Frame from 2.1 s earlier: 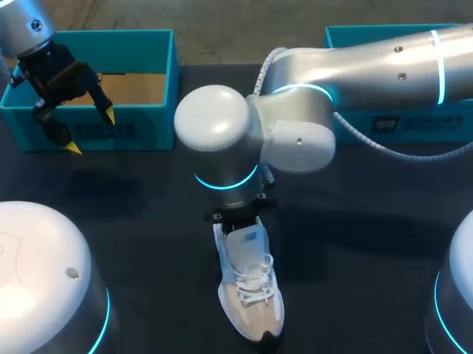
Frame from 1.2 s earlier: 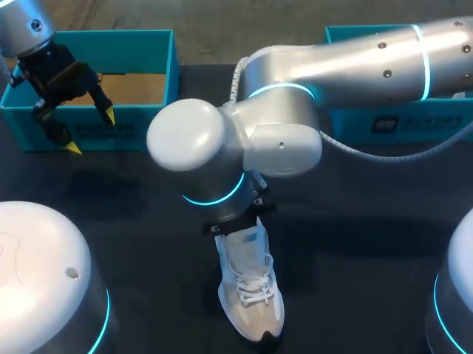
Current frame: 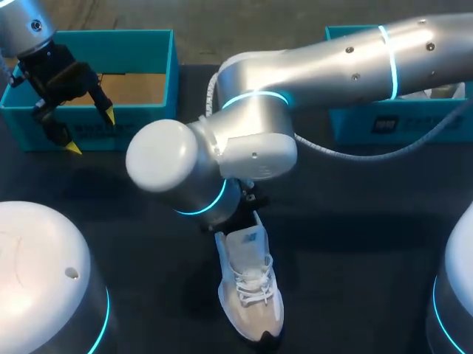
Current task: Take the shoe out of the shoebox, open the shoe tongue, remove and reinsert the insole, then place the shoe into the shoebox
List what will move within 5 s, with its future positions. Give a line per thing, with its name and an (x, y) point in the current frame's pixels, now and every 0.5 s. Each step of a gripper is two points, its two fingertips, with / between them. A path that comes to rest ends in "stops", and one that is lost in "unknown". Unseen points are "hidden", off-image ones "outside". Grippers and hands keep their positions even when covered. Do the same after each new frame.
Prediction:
robot's right gripper: (250, 228)/(250, 228) (251, 222)/(251, 222) (248, 226)/(248, 226) (245, 223)/(245, 223) (239, 225)/(239, 225) (242, 231)/(242, 231) (239, 225)/(239, 225) (236, 234)/(236, 234) (233, 234)/(233, 234) (245, 234)/(245, 234) (239, 240)/(253, 239)

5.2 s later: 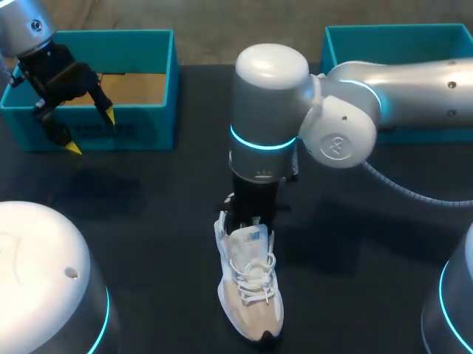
robot's right gripper: (239, 242)/(256, 242) (227, 244)/(260, 244) (221, 244)/(264, 244) (222, 237)/(264, 234) (224, 244)/(266, 243) (215, 249)/(260, 246) (238, 263)/(256, 261) (243, 248)/(246, 247) (238, 243)/(246, 241) (238, 242)/(247, 239) (229, 225)/(251, 210)

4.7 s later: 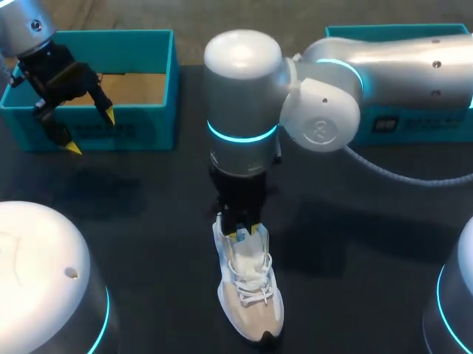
robot's right gripper: (236, 239)/(247, 234) (231, 216)/(257, 190) (240, 210)/(249, 179) (242, 202)/(243, 169) (236, 204)/(237, 171) (238, 214)/(240, 183) (237, 216)/(238, 186) (234, 222)/(234, 193) (235, 223)/(231, 193) (236, 224)/(234, 195) (237, 217)/(236, 203)

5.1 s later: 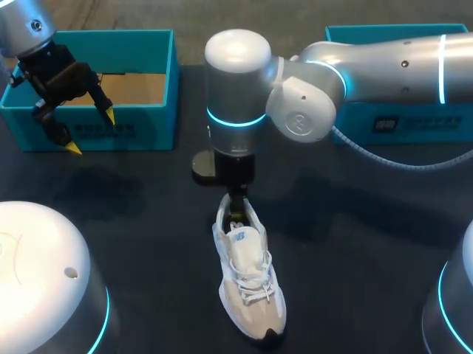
white and beige sneaker: (250, 268) (261, 241) (271, 214) (283, 189) (297, 168) (310, 147) (327, 120) (334, 108) (359, 87) (382, 71) (408, 54)
robot's left gripper: (109, 125)/(80, 152) (109, 125)/(80, 152) (109, 125)/(80, 152) (109, 125)/(80, 152) (109, 125)/(80, 152) (84, 100)/(65, 128) (53, 82)/(51, 109) (51, 81)/(57, 106) (31, 82)/(52, 96) (11, 79)/(45, 80) (7, 74)/(42, 75)
robot's right gripper: (237, 215)/(235, 204) (235, 209)/(235, 204) (245, 175)/(244, 170) (254, 153)/(253, 148) (262, 144)/(261, 139) (284, 109)/(283, 105) (307, 80)/(306, 76) (308, 77)/(308, 73) (349, 47)/(349, 43) (383, 29)/(383, 25) (387, 27)/(387, 23)

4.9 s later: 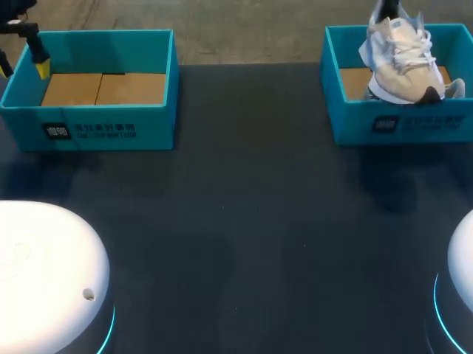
white and beige sneaker: (401, 58) (433, 39) (447, 27) (464, 17) (469, 10) (457, 2) (453, 1) (449, 1) (437, 1) (425, 4) (412, 7)
robot's left gripper: (11, 75)/(44, 76) (5, 66)/(43, 67) (2, 70)/(40, 72) stops
robot's right gripper: (386, 27)/(385, 24) (422, 9)/(423, 5) outside outside outside outside outside outside outside outside (471, 9)/outside

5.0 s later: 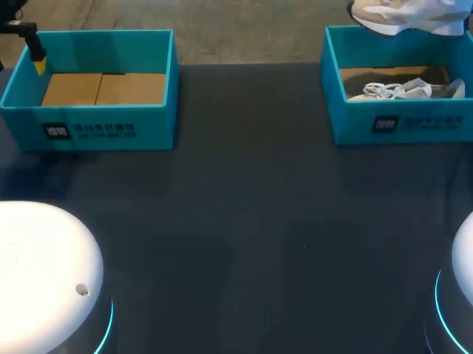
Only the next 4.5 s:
white and beige sneaker: (412, 7) (411, 18) (410, 28) (410, 37) (409, 46) (409, 52) (409, 49) (409, 48) (406, 50) (402, 52)
robot's right gripper: (471, 9)/outside (472, 12)/outside (465, 30)/(471, 29) (462, 38)/(468, 38) (461, 45)/(467, 44) (460, 51)/(466, 51) (461, 46)/(467, 45) (460, 47)/(465, 46) (456, 46)/(462, 45) (453, 49)/(459, 49)

